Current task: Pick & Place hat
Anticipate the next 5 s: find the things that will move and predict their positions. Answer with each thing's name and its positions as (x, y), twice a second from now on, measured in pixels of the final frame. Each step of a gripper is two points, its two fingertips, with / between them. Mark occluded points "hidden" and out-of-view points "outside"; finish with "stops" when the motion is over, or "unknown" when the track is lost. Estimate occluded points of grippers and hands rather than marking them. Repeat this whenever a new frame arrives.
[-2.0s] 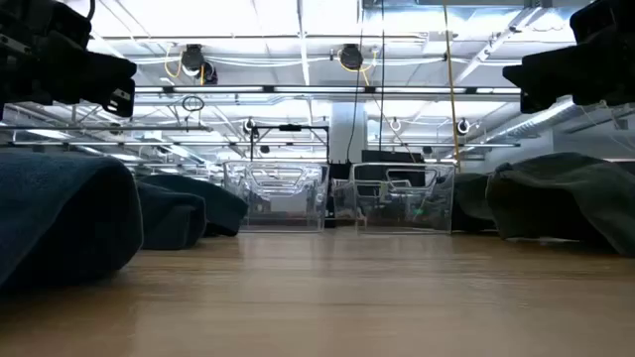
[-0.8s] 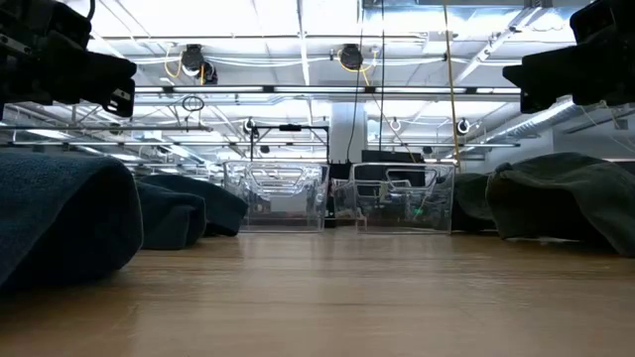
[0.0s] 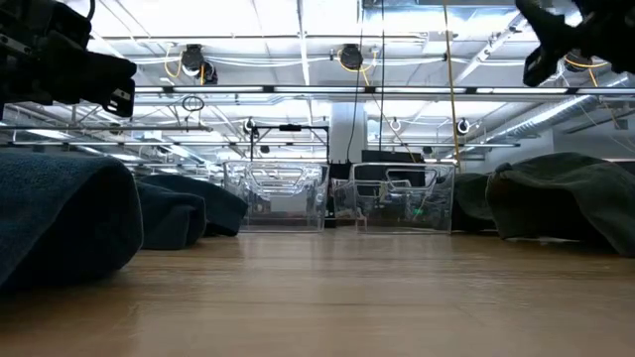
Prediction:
robot's right gripper: outside/(514, 13) outside outside outside outside outside outside outside outside outside (487, 38)/(471, 55)

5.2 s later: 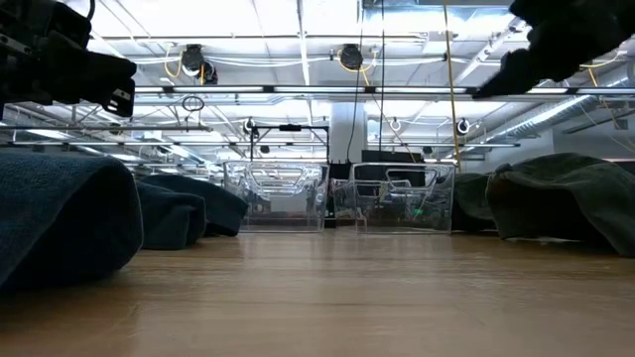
olive green baseball cap: (570, 202) (572, 205) (574, 207) (574, 206) (566, 190) (559, 174) (506, 101) (449, 60) (439, 42) (413, 33) (415, 28)
robot's left gripper: (133, 68)/(127, 64) (133, 68)/(127, 64) (133, 67)/(127, 64) (133, 68)/(127, 64) (133, 68)/(127, 64) (133, 68)/(127, 64) (133, 68)/(127, 64) (133, 68)/(127, 64) (133, 46)/(127, 42) outside (145, 0)/outside
robot's right gripper: (494, 96)/(480, 103) (575, 146)/(547, 149) (593, 167)/(561, 167) (601, 175)/(578, 174) (588, 174)/(587, 174) (540, 119)/(540, 119) (482, 41)/(482, 41) (448, 11)/(448, 11) outside outside outside

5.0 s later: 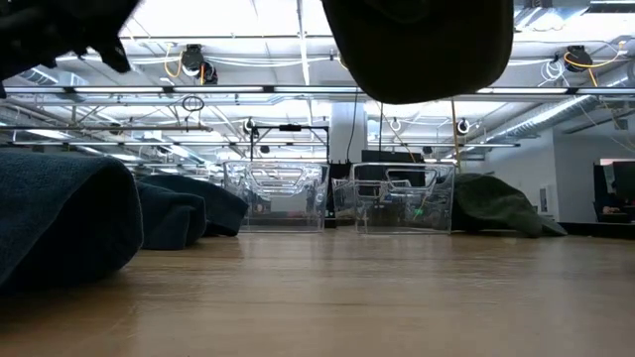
olive green baseball cap: (415, 28) (383, 35) (371, 43) (360, 52) (355, 48) (355, 41) (355, 40) (355, 40) (354, 42) (339, 47) (275, 61)
robot's left gripper: (145, 0)/outside (176, 45)/(174, 35) (255, 32)/outside (325, 33)/outside (327, 19)/outside (325, 18)/outside (334, 14)/outside (337, 10)/outside (340, 3)/outside outside outside
robot's right gripper: outside outside (369, 31)/(369, 31) (369, 21)/(369, 21) (376, 13)/(376, 13) (373, 8)/(373, 8) (373, 7)/(373, 7) (373, 8)/(373, 8) (373, 8)/(373, 8) (372, 10)/(373, 9) (364, 26)/(373, 26)

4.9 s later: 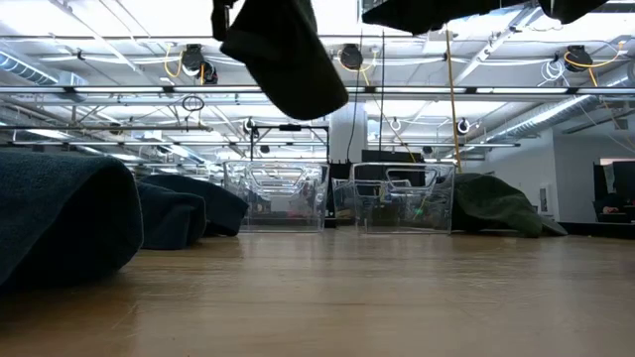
olive green baseball cap: (284, 56) (238, 83) (241, 102) (258, 119) (272, 130) (274, 145) (277, 158) (279, 161) (282, 173) (281, 191) (281, 191)
robot's left gripper: outside (256, 27)/(257, 24) (266, 40)/(266, 38) (255, 76)/(252, 76) (265, 70)/(263, 70) (274, 86)/(272, 86) (271, 109)/(269, 109) (270, 115)/(268, 115) (268, 115)/(261, 118) (268, 110)/(260, 116) (301, 121)/(296, 123)
robot's right gripper: (366, 20)/(372, 18) (360, 7)/(360, 24) (370, 10)/(368, 21) (377, 32)/(378, 36) (380, 51)/(382, 53) (381, 54)/(383, 55) (381, 55)/(383, 57) (382, 57)/(384, 58) (382, 57)/(384, 58) (382, 57)/(384, 58) (387, 67)/(388, 68)

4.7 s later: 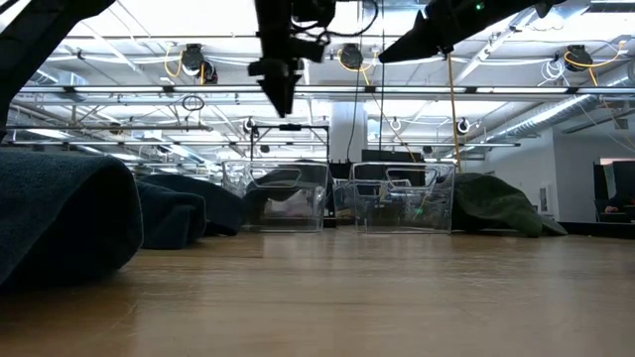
olive green baseball cap: (281, 191) (281, 191) (279, 192) (273, 193) (268, 194) (264, 200) (259, 207) (258, 208) stops
clear plastic bin: (275, 196) (275, 196) (273, 196) (267, 196) (261, 196) (258, 196) (255, 196) (254, 196) stops
blue denim baseball cap: (182, 210) (182, 210) (181, 210) (178, 210) (175, 209) (171, 210) (166, 210) (165, 210) stops
robot's left gripper: (293, 112)/(286, 116) (298, 144)/(298, 144) (304, 182)/(304, 182) (298, 184)/(298, 184) (294, 166)/(294, 166) (280, 203)/(280, 203) (297, 163)/(297, 165) (278, 191)/(278, 191) (285, 190)/(285, 190) (286, 84)/(286, 84) outside
robot's right gripper: (383, 58)/(384, 59) (390, 71)/(390, 71) (388, 69)/(389, 69) (388, 69)/(389, 69) (389, 70)/(389, 70) (388, 69)/(389, 71) (388, 68)/(389, 70) (388, 69)/(389, 70) (388, 68)/(389, 70) (392, 54)/(393, 58) outside

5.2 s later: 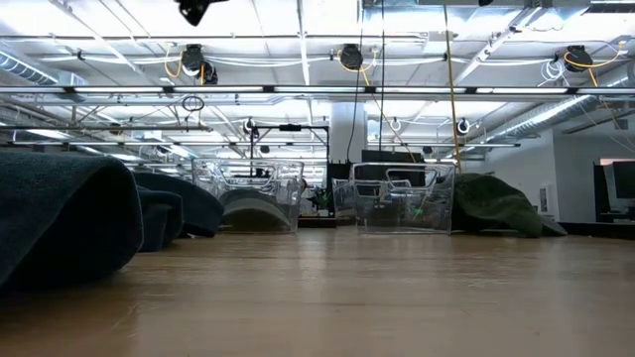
olive green baseball cap: (498, 206) (498, 206) (498, 206) (498, 206) (498, 206) (498, 206) (498, 206) (498, 205) (503, 187) (499, 163) (479, 146)
robot's right gripper: outside outside outside (470, 127)/(474, 129) (481, 167)/(481, 165) (493, 185)/(488, 180) (491, 189)/(489, 186) (494, 185)/(494, 185) (506, 162)/(506, 162) (513, 137)/(513, 137) (493, 123)/(493, 123)

